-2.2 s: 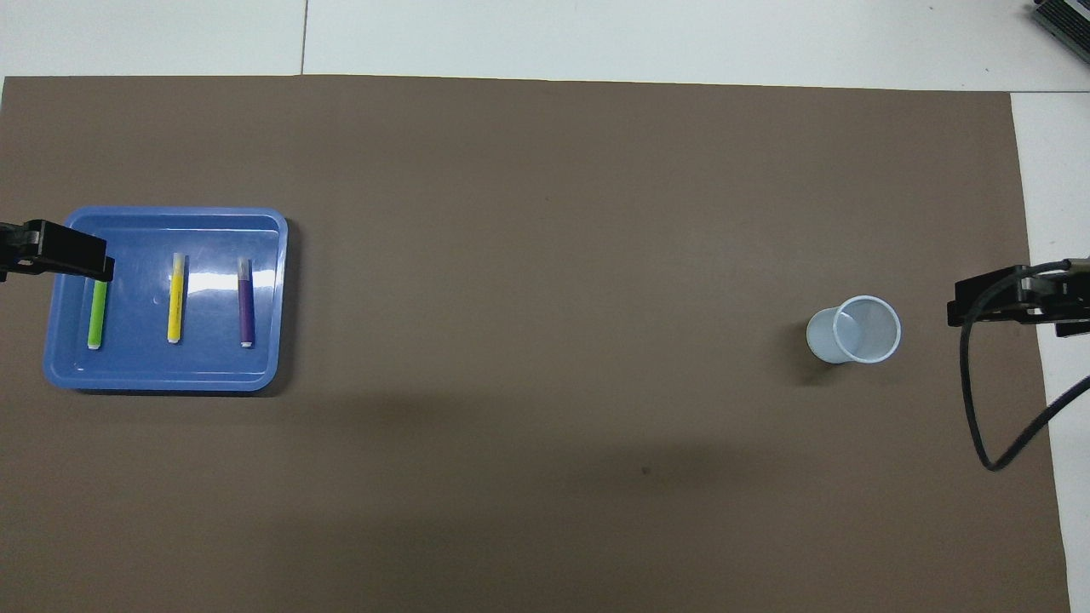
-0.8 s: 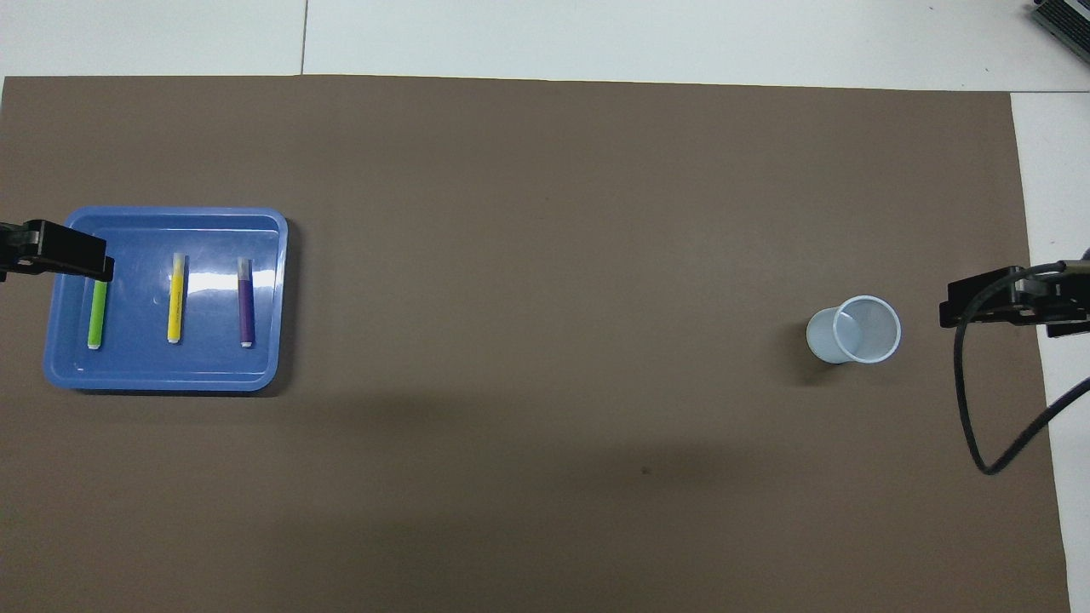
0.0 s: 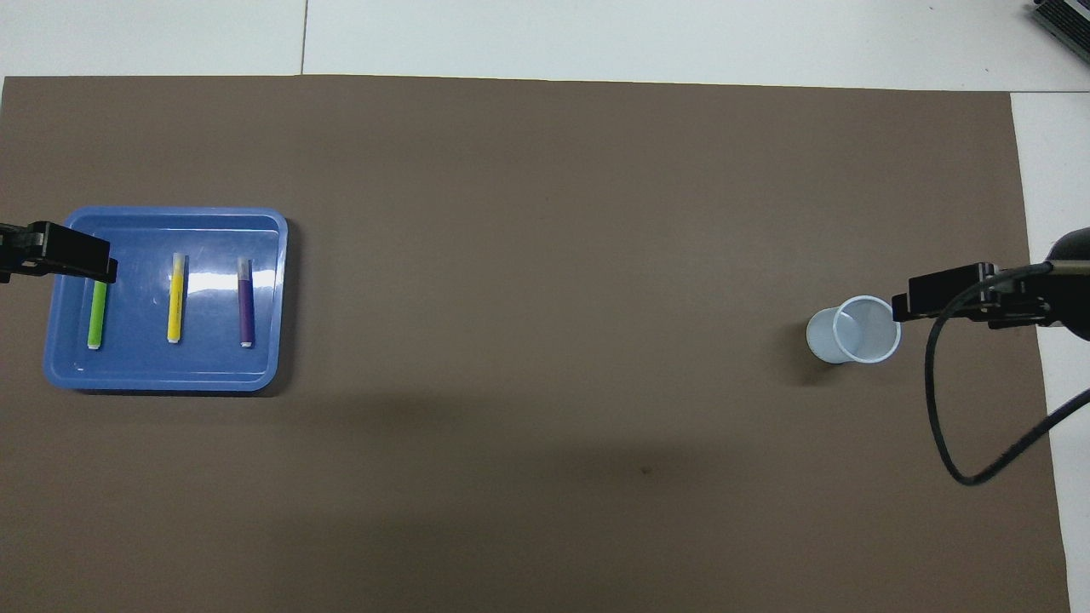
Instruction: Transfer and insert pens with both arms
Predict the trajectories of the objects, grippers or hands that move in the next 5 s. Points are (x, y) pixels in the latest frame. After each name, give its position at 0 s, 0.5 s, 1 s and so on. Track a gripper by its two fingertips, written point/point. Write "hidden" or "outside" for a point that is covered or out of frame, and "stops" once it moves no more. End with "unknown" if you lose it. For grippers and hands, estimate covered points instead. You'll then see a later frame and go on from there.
robot's left gripper: (104, 270)/(4, 271) (111, 275)/(13, 276) (139, 279)/(48, 281) (165, 288)/(82, 290) (190, 286)/(113, 289) (217, 284)/(146, 288) (234, 276)/(169, 279) (246, 278)/(188, 282) (256, 278)/(201, 281) (260, 273)/(207, 276) (262, 264)/(214, 267)
robot's right gripper: (992, 317)/(903, 310) (912, 341)/(833, 336) (816, 363)/(744, 345) (775, 360)/(713, 329) (755, 365)/(694, 330) (745, 369)/(684, 335) stops

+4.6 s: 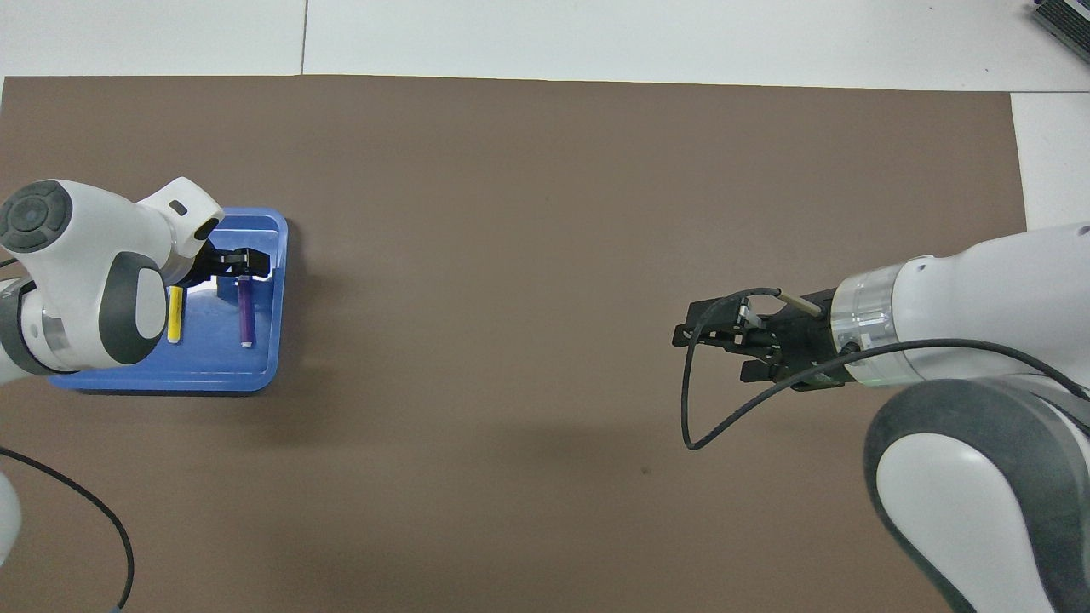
purple pen: (245, 303) (245, 303) (244, 303) (244, 303) (244, 303) (232, 296) (230, 277) (247, 256) (298, 218) (352, 188) (436, 188)
robot's left gripper: (262, 270)/(208, 274) (259, 262)/(216, 265) (254, 262)/(231, 264) (249, 263)/(238, 263) (249, 263)/(238, 264) (239, 255)/(228, 255) (232, 240)/(221, 242) (238, 209)/(228, 216) (262, 186)/(256, 197) (337, 159)/(335, 172) (422, 166)/(422, 180)
robot's right gripper: (741, 371)/(680, 338) (741, 371)/(680, 338) (741, 371)/(680, 338) (741, 371)/(680, 338) (741, 371)/(680, 338) (741, 371)/(680, 338) (740, 372)/(679, 338) (740, 372)/(679, 337) (728, 372)/(668, 336) (692, 369)/(636, 326) (681, 352)/(630, 302)

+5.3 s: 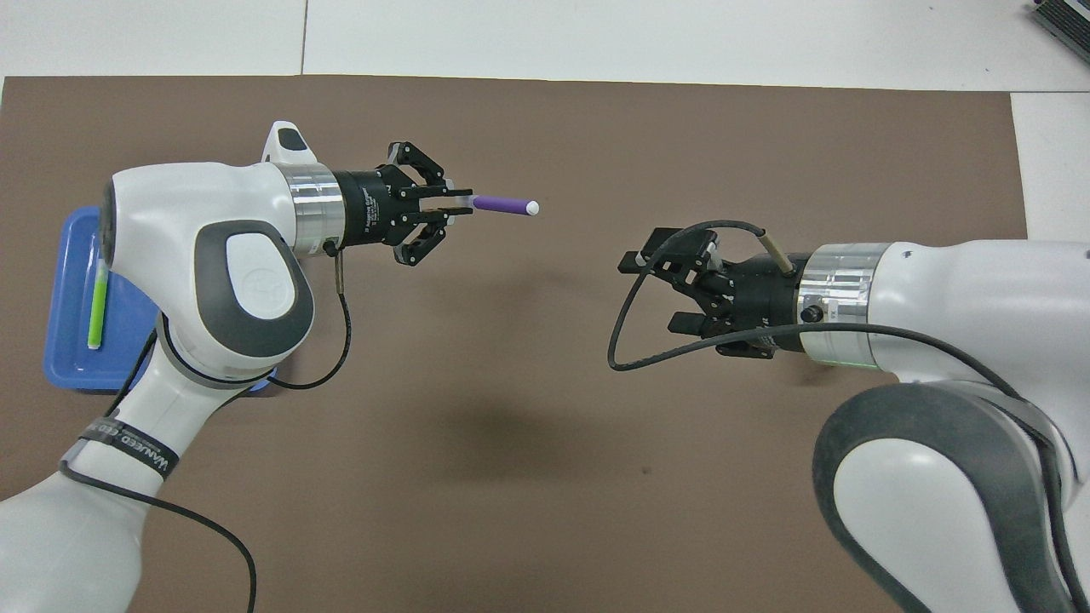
purple pen: (499, 204) (527, 218) (555, 233) (556, 239) (559, 243) (565, 248) (566, 253) (566, 258) stops
robot's left gripper: (461, 187)/(461, 201) (483, 198)/(485, 212) (513, 224)/(515, 237) (514, 227)/(516, 241) (519, 233)/(522, 247) (523, 240)/(526, 254) (525, 244)/(527, 257) stops
robot's right gripper: (673, 322)/(628, 266) (648, 291)/(608, 235) (615, 259)/(577, 195) (598, 265)/(556, 211) (595, 260)/(555, 213) (587, 254)/(557, 219) (581, 248)/(561, 225) (571, 236)/(570, 236) (583, 253)/(555, 220) (589, 265)/(548, 219) (566, 280)/(527, 242)

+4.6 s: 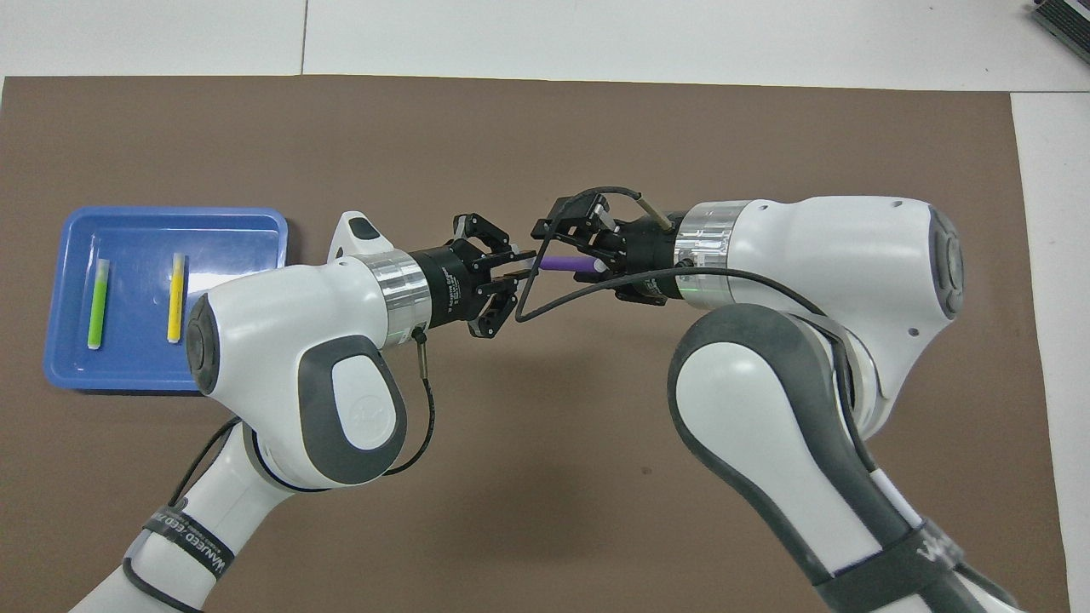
purple pen: (567, 264) (567, 265) (567, 266) (567, 266) (567, 266) (568, 266) (570, 268) (571, 269) (569, 269) (606, 286) (649, 305)
robot's left gripper: (529, 251)/(531, 264) (528, 251)/(530, 265) (528, 252)/(530, 265) (529, 252)/(531, 266) (530, 253)/(532, 267) (530, 253)/(532, 267) (532, 254)/(534, 268) (532, 256)/(534, 269) (532, 255)/(534, 270) (519, 224)/(529, 295) (505, 232)/(506, 304)
robot's right gripper: (580, 270)/(542, 229) (568, 280)/(528, 242) (572, 281)/(533, 244) (606, 290)/(569, 258) (600, 289)/(569, 264) (597, 284)/(575, 266) (593, 279)/(580, 268) (591, 278)/(580, 269) (591, 278)/(581, 269) (607, 285)/(596, 278) (716, 314)/(702, 314)

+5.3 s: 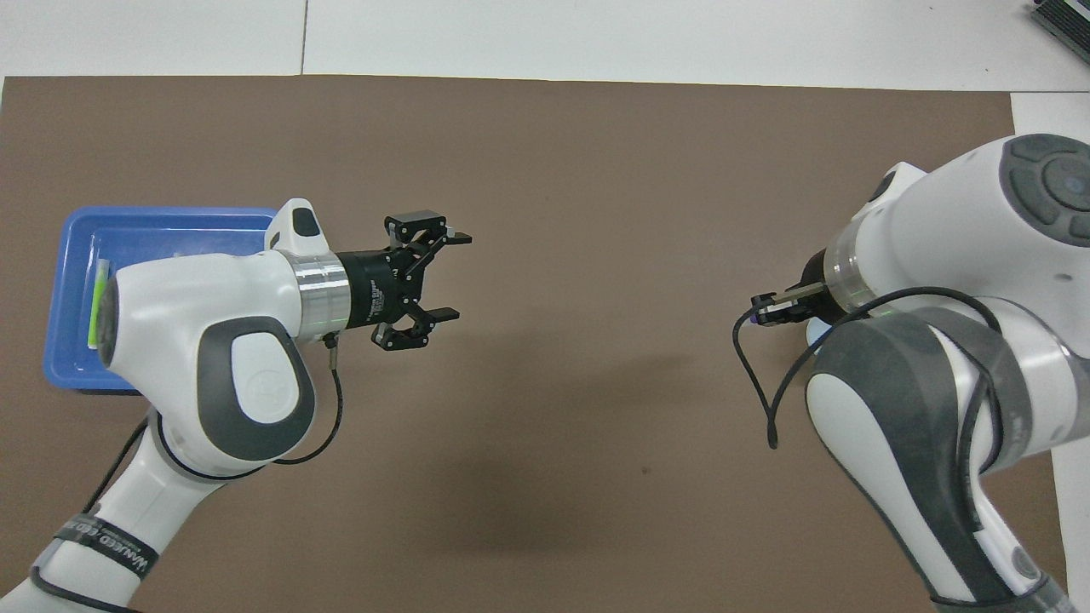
purple pen: hidden (869, 293) (863, 293) (872, 297) (884, 295) (883, 307) (879, 317) (864, 338) (858, 341) (860, 332) hidden
robot's left gripper: (461, 236)/(451, 305) (361, 259)/(336, 320) (301, 297)/(253, 334) (230, 304)/(170, 315) (191, 298)/(126, 290) (191, 299)/(125, 288) (188, 300)/(125, 291) (182, 278)/(120, 273) (187, 266)/(131, 267) stops
robot's right gripper: (794, 313)/(780, 317) (882, 291)/(868, 299) (882, 295)/(870, 303) (886, 303)/(875, 311) (908, 292)/(896, 301) (907, 299)/(895, 307) (902, 315)/(890, 323) (931, 300)/(876, 335) (897, 297)/(835, 328) (803, 313)/(738, 322) (782, 314)/(716, 314)

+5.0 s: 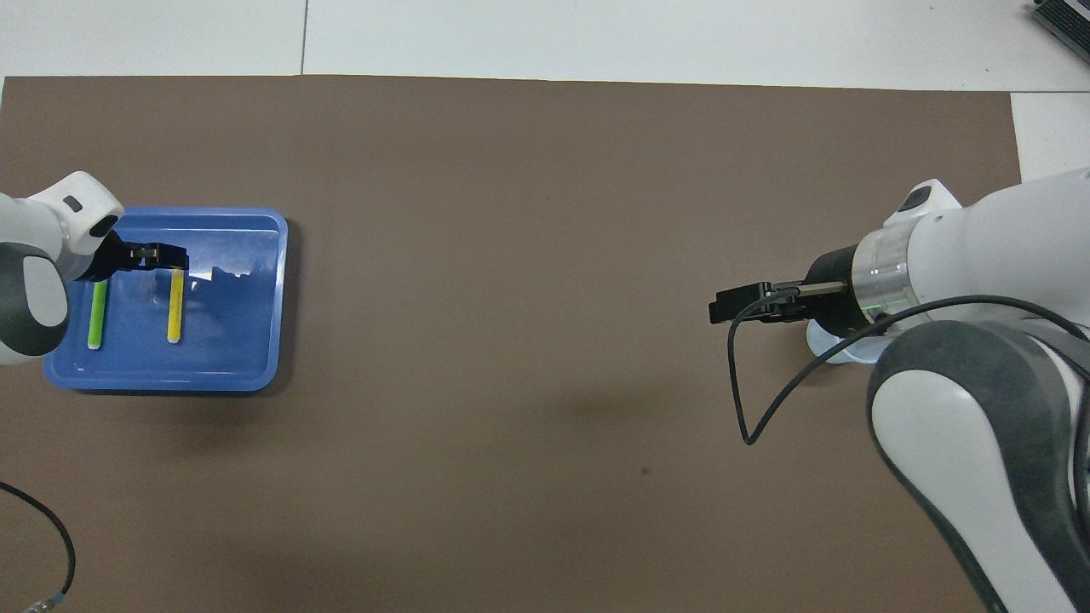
yellow pen: (175, 298) (175, 298) (175, 298) (176, 298) (177, 298) (174, 299) (173, 299) (172, 298) (170, 296) (193, 274) (230, 240)
robot's left gripper: (181, 261)/(128, 263) (186, 262)/(138, 263) (184, 261)/(144, 263) (181, 262)/(154, 262) (184, 263)/(165, 263) (181, 264)/(170, 264) (180, 265)/(169, 265) (179, 266)/(168, 267) (179, 255)/(168, 258) (190, 230)/(181, 238) (222, 207)/(216, 217)
robot's right gripper: (781, 314)/(716, 314) (770, 324)/(705, 306) (767, 334)/(703, 314) (763, 348)/(700, 328) (752, 363)/(687, 346) (753, 365)/(688, 348) (753, 364)/(688, 348) (750, 364)/(685, 347) (750, 361)/(685, 345) (750, 360)/(685, 343) (718, 337)/(658, 315)

